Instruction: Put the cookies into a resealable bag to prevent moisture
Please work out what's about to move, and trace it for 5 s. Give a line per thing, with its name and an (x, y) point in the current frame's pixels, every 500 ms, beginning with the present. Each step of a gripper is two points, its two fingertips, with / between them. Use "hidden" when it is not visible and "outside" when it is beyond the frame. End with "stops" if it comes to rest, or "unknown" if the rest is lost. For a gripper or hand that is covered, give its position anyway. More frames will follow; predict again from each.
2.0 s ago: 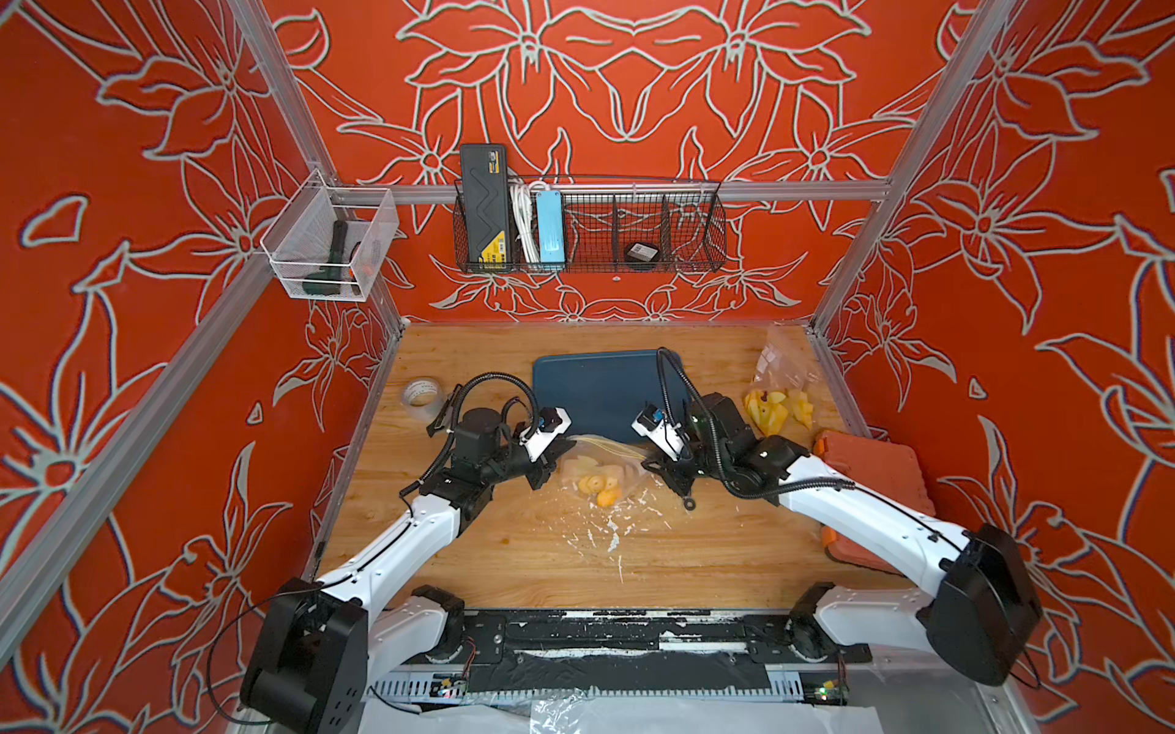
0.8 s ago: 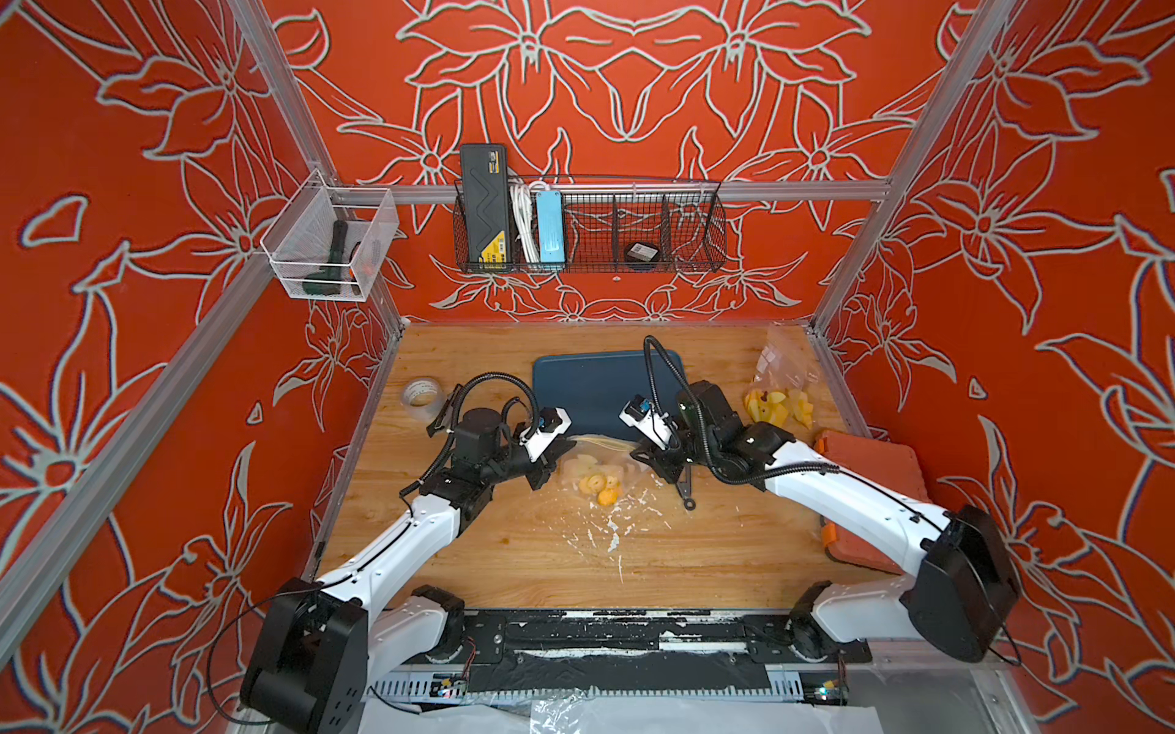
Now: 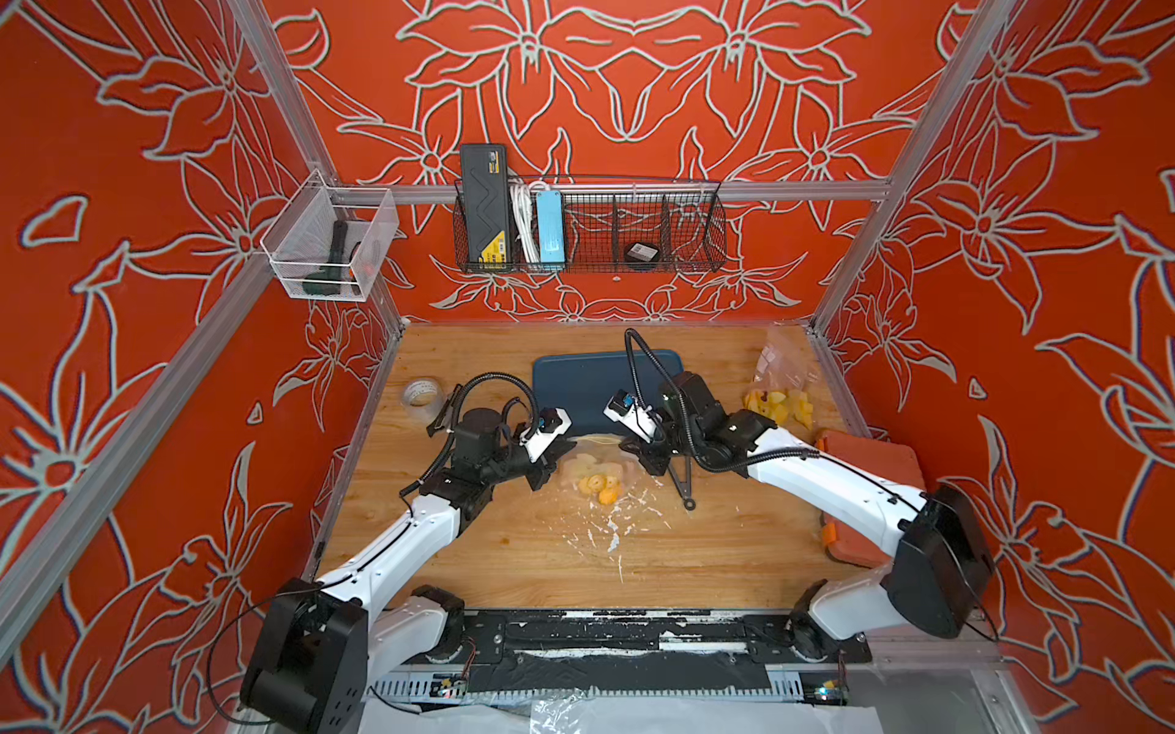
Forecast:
left gripper: (575, 442)/(571, 448) (575, 442)/(571, 448) (575, 442)/(571, 448) (575, 442)/(571, 448) (575, 442)/(571, 448) (575, 442)/(571, 447) (573, 438)/(569, 444) (570, 437)/(566, 442) (569, 437)/(566, 442) (595, 438)/(591, 443) (621, 440)/(617, 445)
right gripper: (619, 446)/(622, 440) (610, 444)/(613, 439) (602, 444)/(605, 438) (596, 442)/(600, 437) (587, 442)/(591, 437) (584, 440)/(587, 435) (612, 440)/(616, 435) (638, 440)/(642, 434) stops

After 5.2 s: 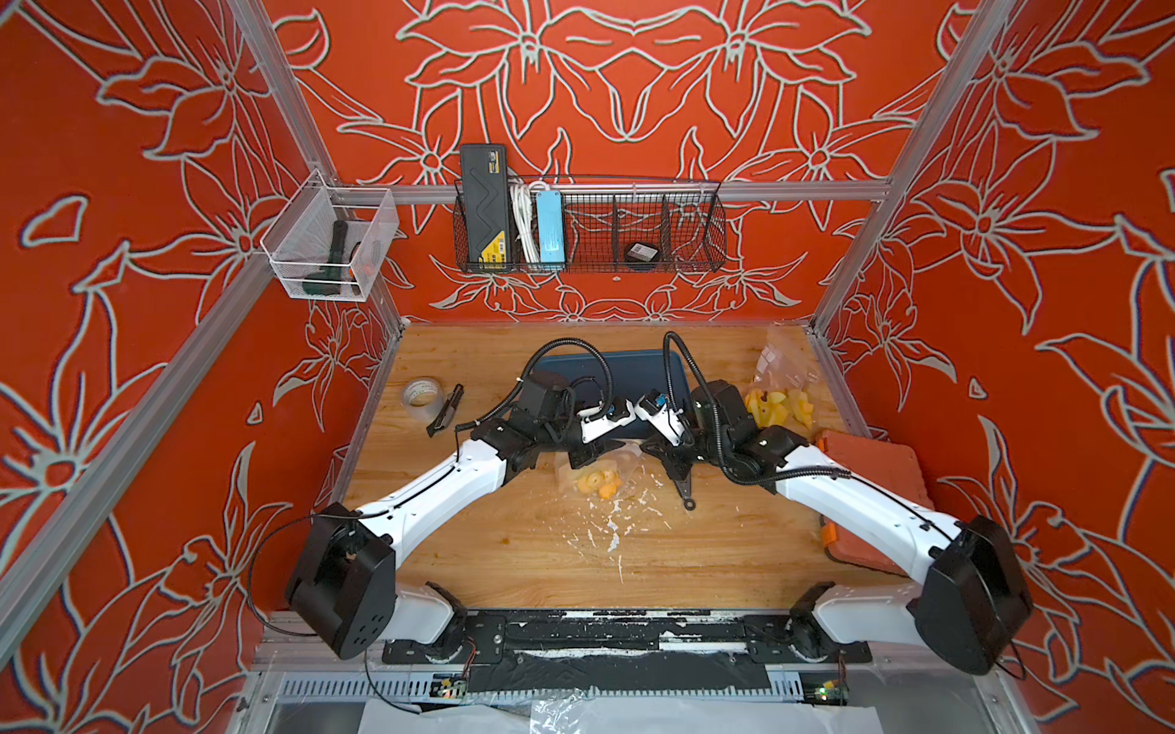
clear resealable bag of cookies: (604, 466) (604, 464) (607, 461) (610, 455) (621, 444) (676, 402) (725, 380) (731, 379) (738, 376) (745, 373) (749, 383)
left gripper: (628, 440)/(624, 446) (632, 435)/(626, 442) (625, 433)/(620, 441) (598, 425)/(593, 435) (560, 415)/(556, 437) (567, 415)/(556, 448) (578, 415)/(567, 448) (575, 412)/(564, 448) (573, 412)/(562, 448) (573, 415)/(562, 450) (556, 412)/(549, 448)
right gripper: (641, 446)/(644, 440) (643, 444)/(646, 439) (646, 439)/(649, 434) (650, 435)/(654, 430) (663, 429)/(666, 424) (714, 376)/(716, 369) (756, 358)/(758, 350) (766, 362)/(767, 355) (772, 367)/(774, 359) (773, 371)/(777, 363) (774, 378)/(779, 368)

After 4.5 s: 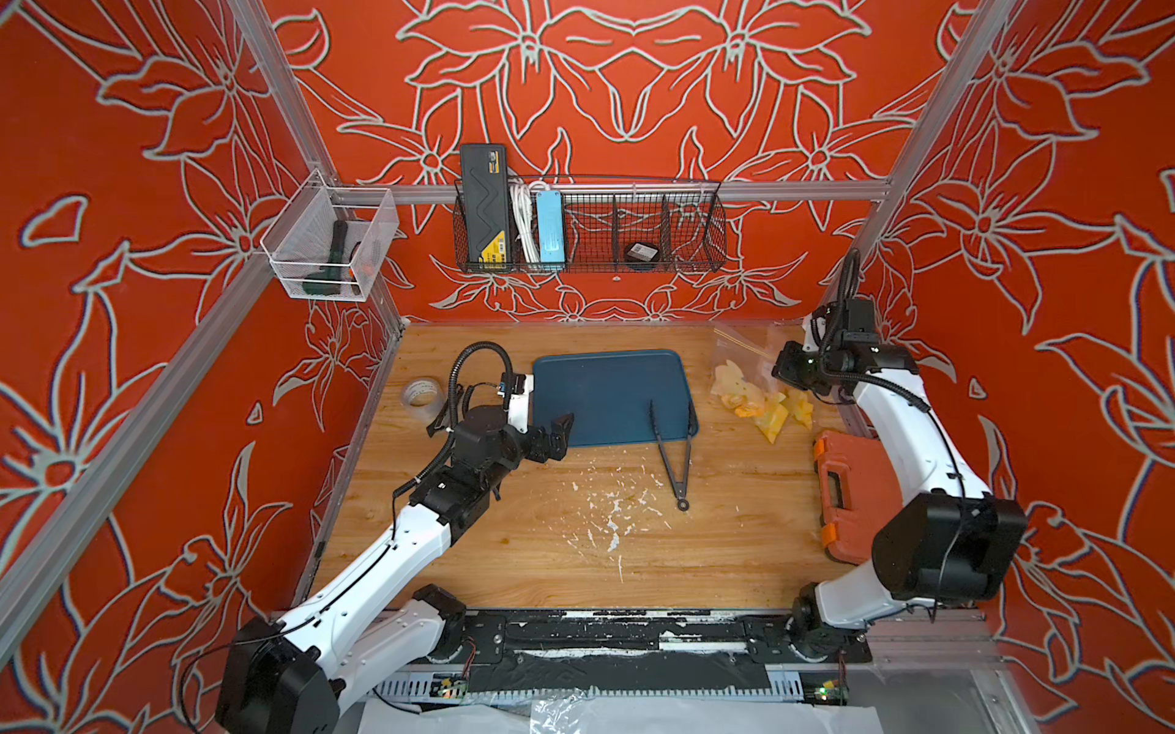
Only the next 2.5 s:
left gripper: (573, 415)/(562, 450) (556, 412)/(549, 448) (528, 418)/(528, 454) (503, 431)/(509, 466) stops
right gripper: (773, 371)/(777, 363) (774, 378)/(779, 368) (770, 409)/(777, 393) (759, 446)/(765, 424) (749, 446)/(754, 424) (745, 453)/(751, 431)

